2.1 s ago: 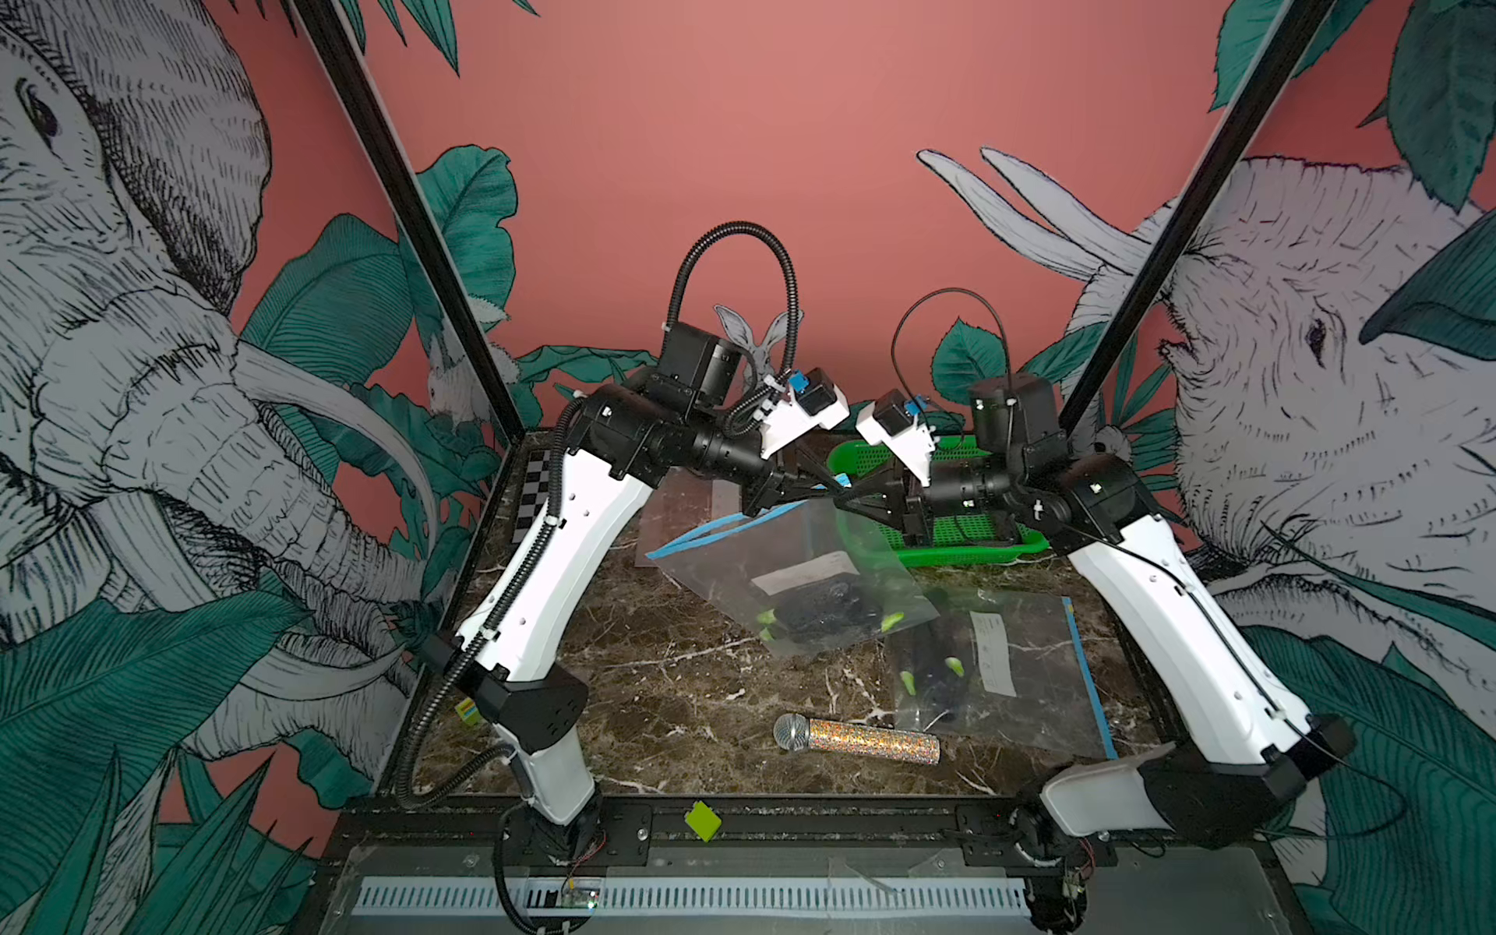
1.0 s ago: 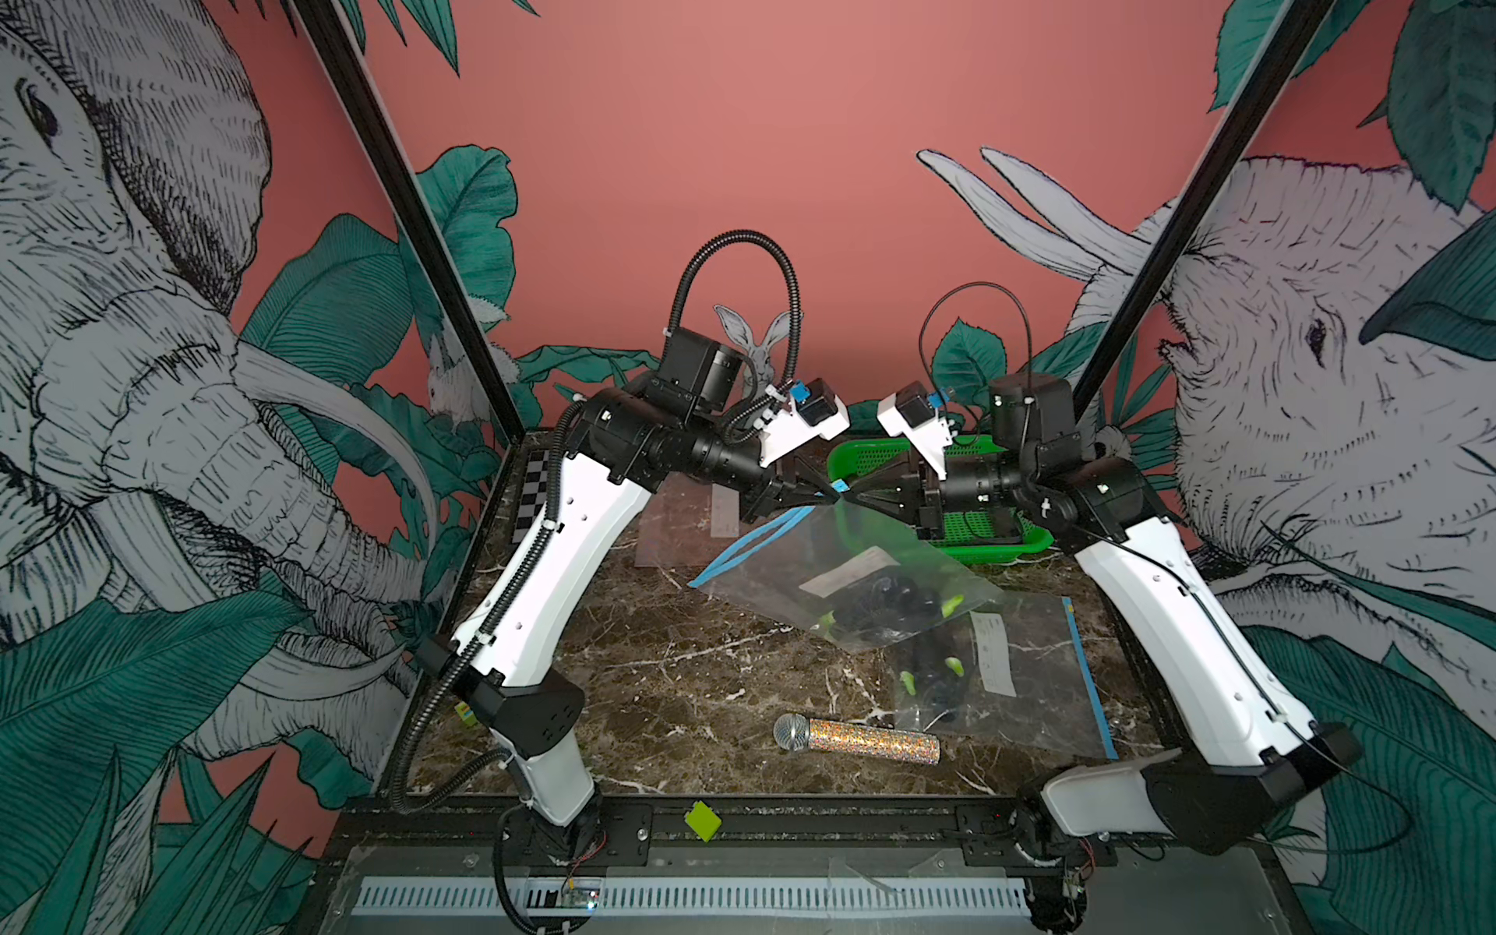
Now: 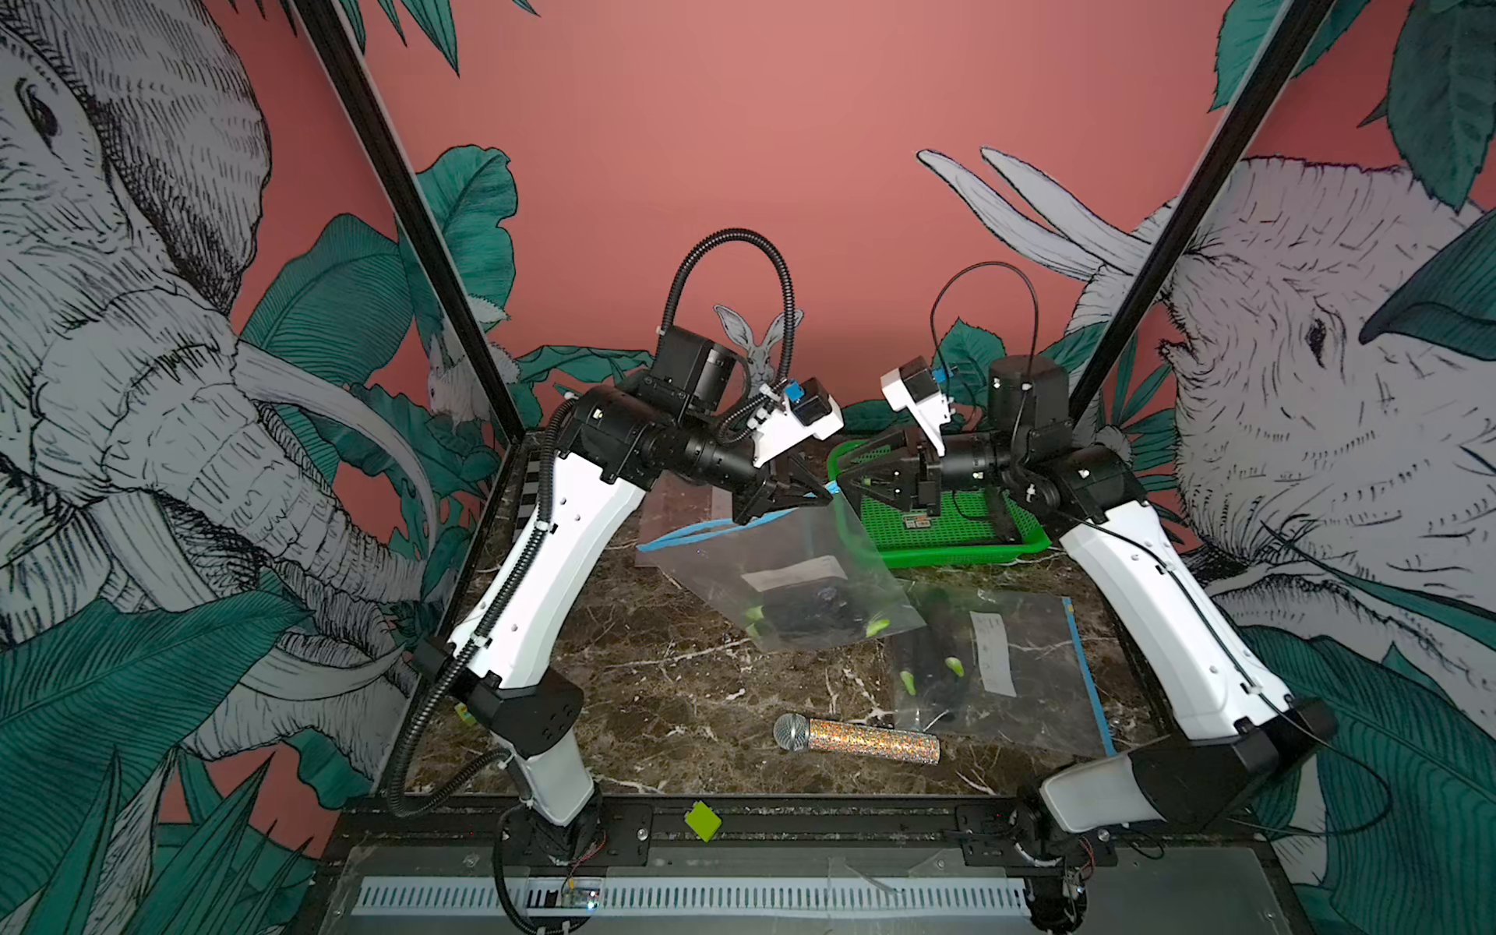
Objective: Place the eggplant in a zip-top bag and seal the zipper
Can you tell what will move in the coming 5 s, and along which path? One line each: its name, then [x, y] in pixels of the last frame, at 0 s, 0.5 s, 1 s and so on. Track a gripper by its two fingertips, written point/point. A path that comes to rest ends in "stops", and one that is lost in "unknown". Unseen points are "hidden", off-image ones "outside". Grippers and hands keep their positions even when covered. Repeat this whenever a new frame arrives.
robot's right gripper: [839, 480]/[838, 468] [836, 483]/[834, 471] [829, 484]/[829, 484] [828, 484]/[828, 484] [846, 476]/[846, 476] [846, 494]/[844, 480] [825, 513]/[825, 497] [820, 500]/[819, 497] [828, 493]/[828, 493] [835, 491]/[833, 479] [827, 485]/[824, 469]

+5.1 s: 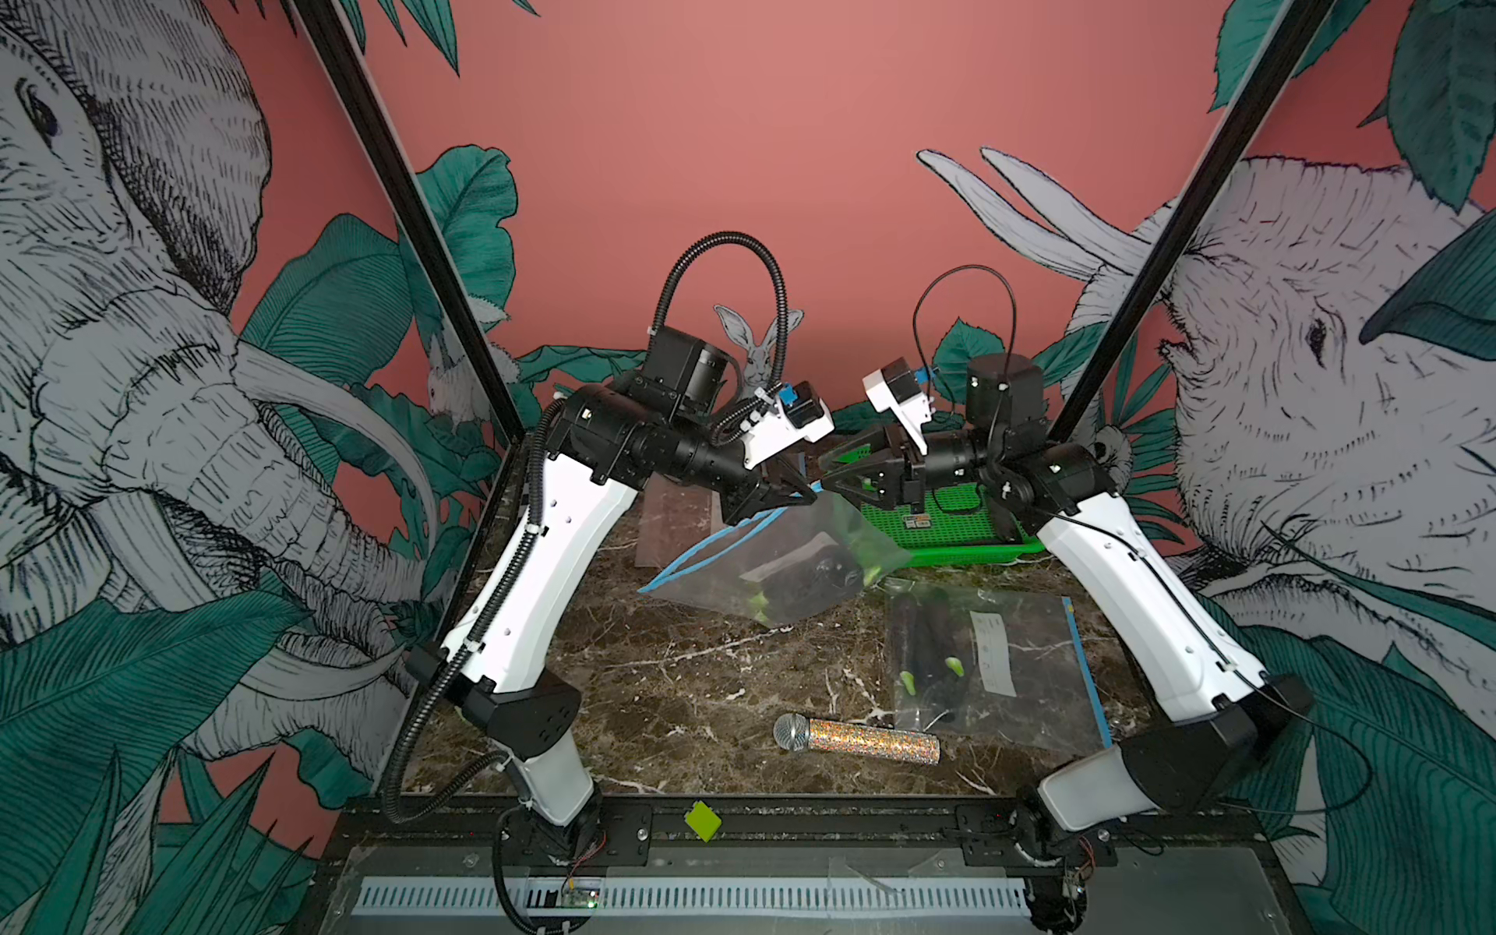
zip-top bag with eggplants: [783, 559] [769, 580] [767, 555] [778, 573] [773, 566] [763, 569] [745, 575] [734, 571] [747, 571] [750, 567] [757, 563]
robot's left gripper: [812, 495]/[813, 498] [813, 494]/[814, 496] [810, 494]/[811, 497] [807, 487]/[811, 500] [808, 492]/[810, 496] [801, 499]/[802, 502] [787, 503]/[788, 506] [772, 505]/[773, 508] [782, 500]/[783, 503] stops
robot's right gripper: [824, 483]/[821, 468] [814, 488]/[813, 481] [811, 487]/[811, 487] [810, 489]/[810, 489] [810, 488]/[810, 488] [808, 490]/[808, 490] [825, 484]/[825, 484] [836, 487]/[835, 471] [803, 505]/[799, 483] [786, 496]/[786, 495] [808, 485]/[808, 485]

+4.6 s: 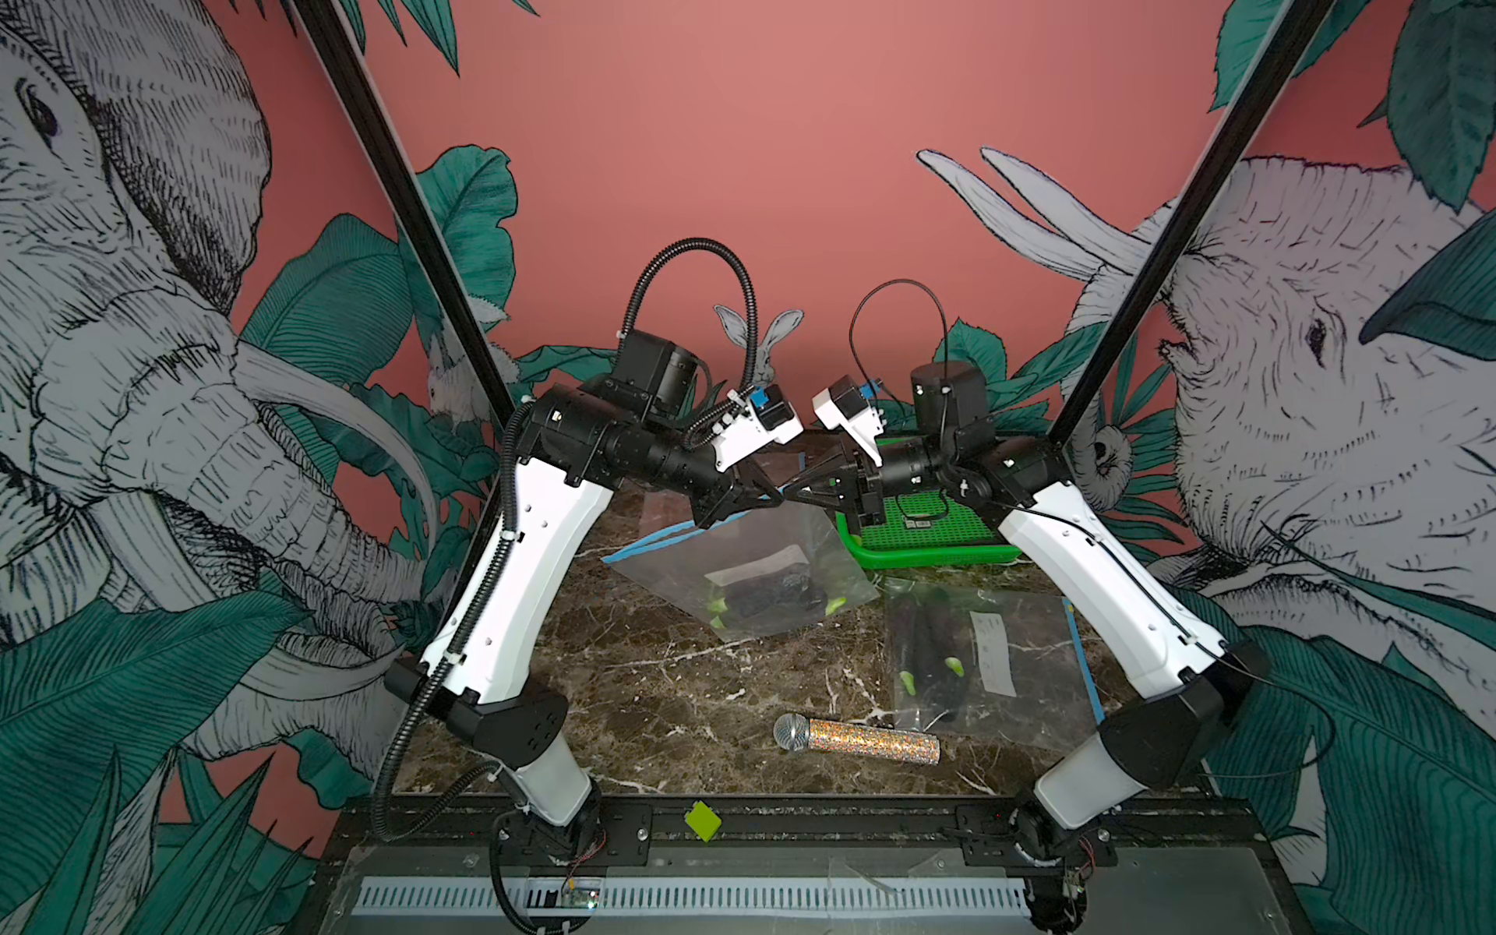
zip-top bag with eggplants: [750, 566] [761, 560] [780, 551] [800, 546] [822, 539] [832, 539] [811, 549] [745, 567] [662, 577] [590, 587] [560, 597]
robot's left gripper: [781, 499]/[782, 502] [784, 495]/[785, 498] [777, 495]/[778, 498] [754, 493]/[756, 496] [740, 496]/[741, 498] [738, 497]/[739, 500] [722, 509]/[724, 512] [661, 540]/[664, 541] [601, 544]/[604, 543] [584, 562]/[587, 559] [588, 557]/[608, 543]
robot's right gripper: [786, 494]/[786, 494] [816, 483]/[816, 482] [852, 470]/[852, 470] [891, 467]/[891, 467] [913, 463]/[913, 463] [924, 460]/[924, 460] [897, 465]/[897, 465] [810, 489]/[816, 480] [813, 472]/[824, 461] stops

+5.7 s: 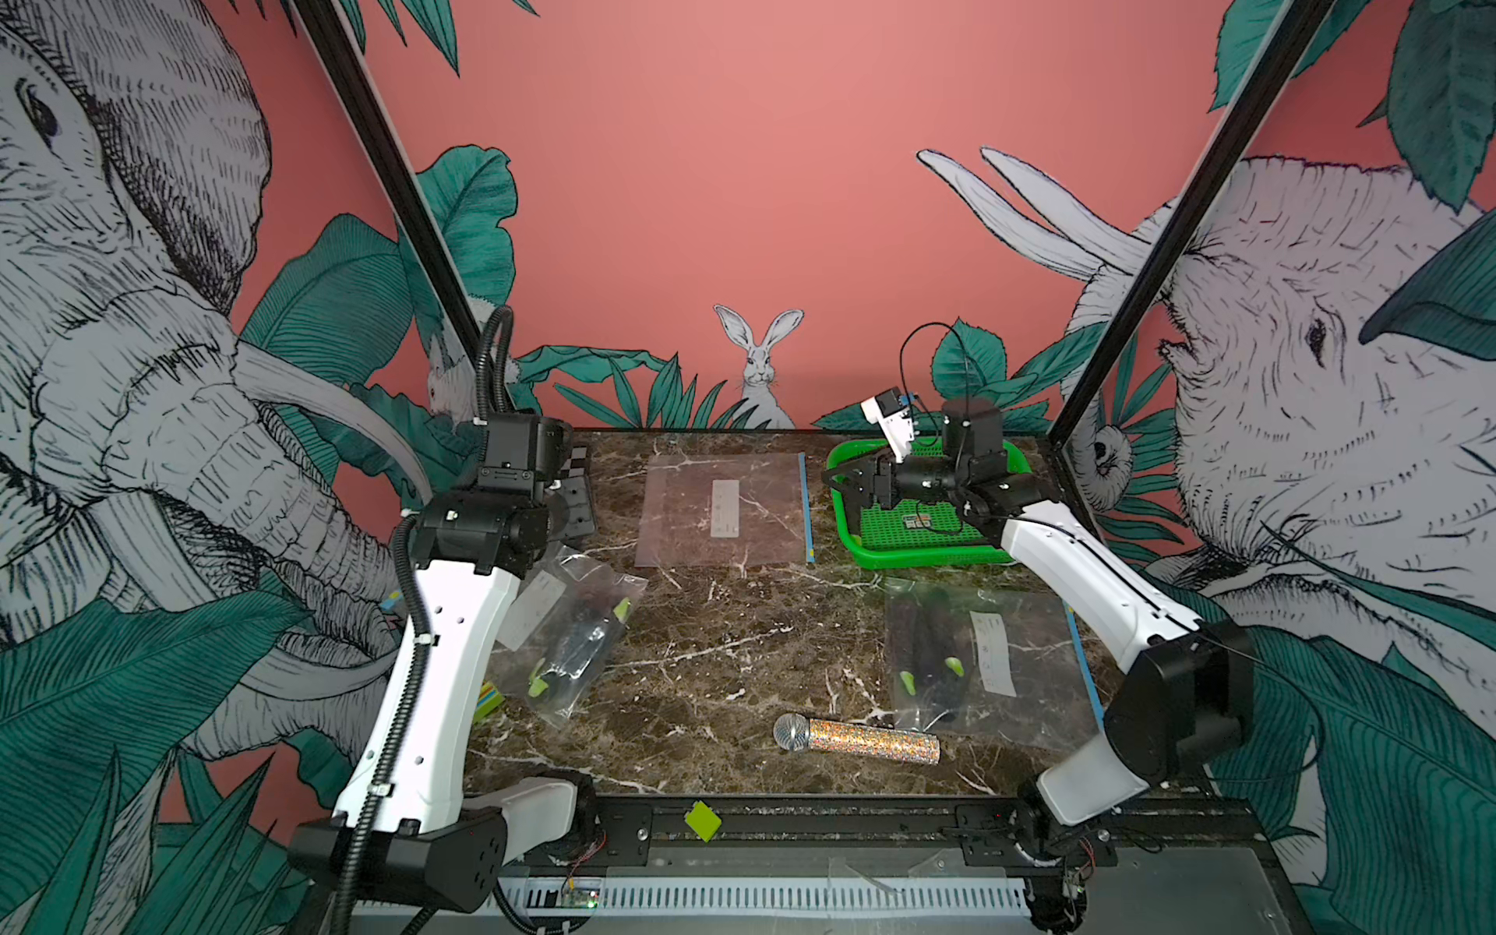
zip-top bag with eggplants: [519, 612] [515, 611] [518, 614] [540, 617] [547, 619] stops
robot's left gripper: [537, 511]/[581, 501] [547, 589]/[591, 576] [571, 625]/[610, 610] [601, 629]/[637, 614] [638, 613]/[675, 599] [695, 497]/[738, 490] [754, 512]/[795, 514] [766, 520]/[806, 523] [773, 523]/[813, 527] [771, 525]/[797, 530] [773, 535]/[781, 537]
robot's right gripper: [823, 477]/[835, 470] [823, 477]/[835, 470] [821, 488]/[833, 482] [820, 491]/[833, 485] [821, 492]/[833, 486] [826, 484]/[845, 483] [877, 498]/[898, 503] [883, 507]/[903, 513] stops

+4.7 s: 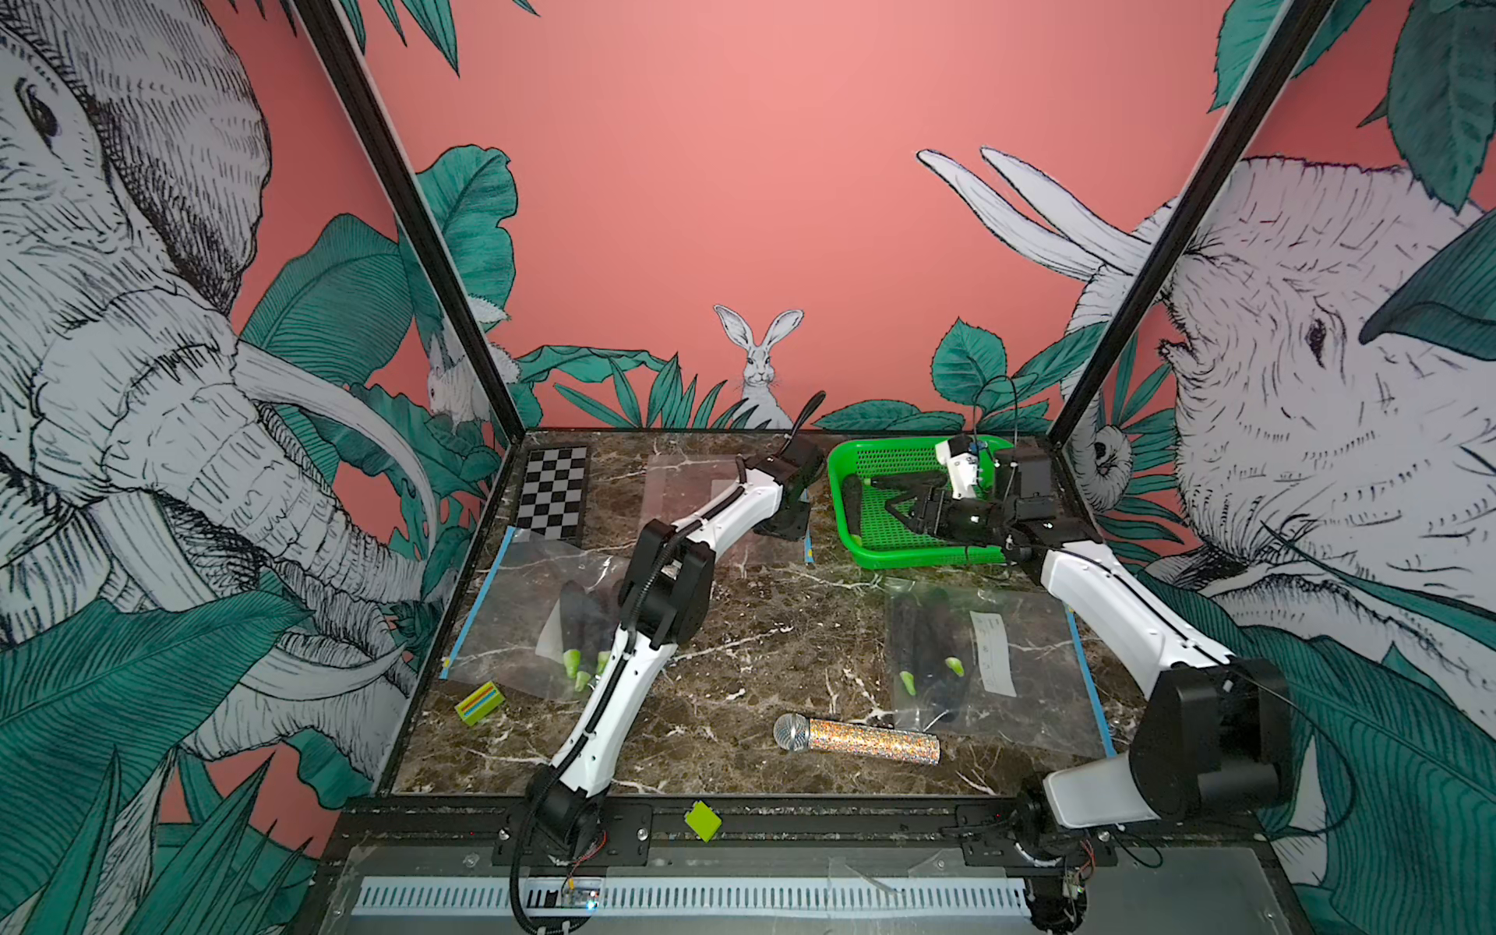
robot's left gripper: [772, 530]/[790, 533] [766, 540]/[782, 543] [785, 513]/[814, 515] [784, 526]/[814, 530] [782, 527]/[804, 532] [783, 530]/[811, 536] stops

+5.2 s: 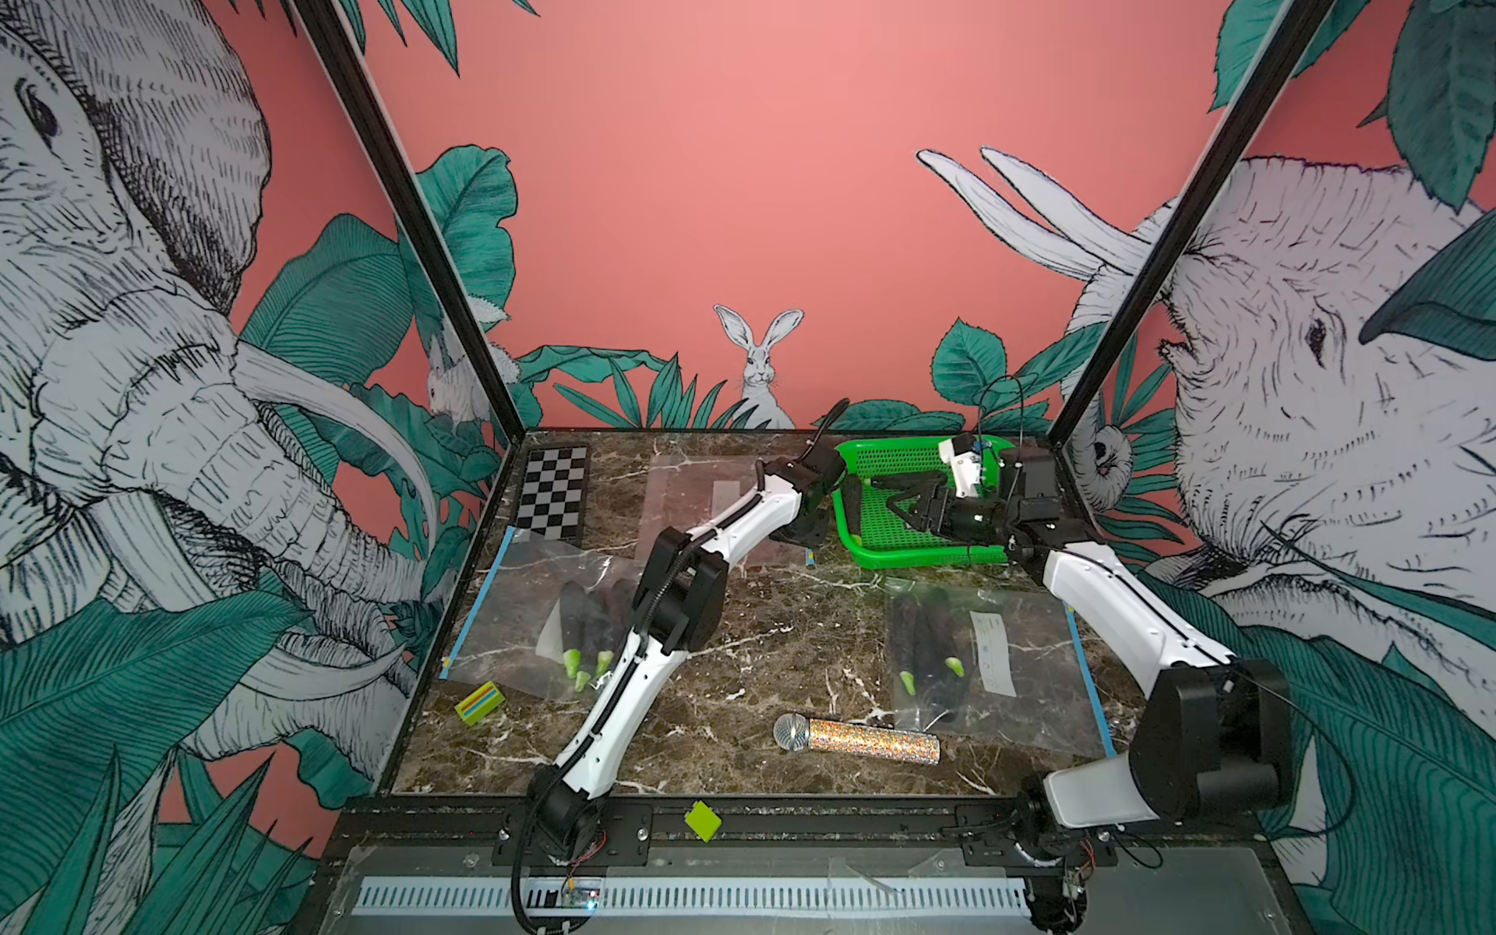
empty zip-top bag: [725, 510] [725, 510] [725, 510] [724, 510] [719, 509] [714, 507] [717, 513] [736, 524] [746, 528] [749, 534] [753, 539]
robot's left gripper: [787, 538]/[808, 543] [786, 550]/[788, 551] [786, 518]/[819, 524] [782, 525]/[815, 531] [787, 520]/[807, 524] [795, 522]/[795, 522] [788, 519]/[788, 519] [789, 498]/[789, 498] [791, 503]/[791, 503] [801, 503]/[801, 503] [803, 503]/[803, 503]
robot's right gripper: [889, 502]/[907, 509] [890, 499]/[907, 507] [890, 498]/[908, 505] [890, 498]/[908, 505] [890, 498]/[908, 505] [890, 498]/[908, 505] [879, 504]/[896, 510] [828, 515]/[846, 522] [814, 489]/[831, 497] [810, 491]/[827, 500] [822, 473]/[840, 483]

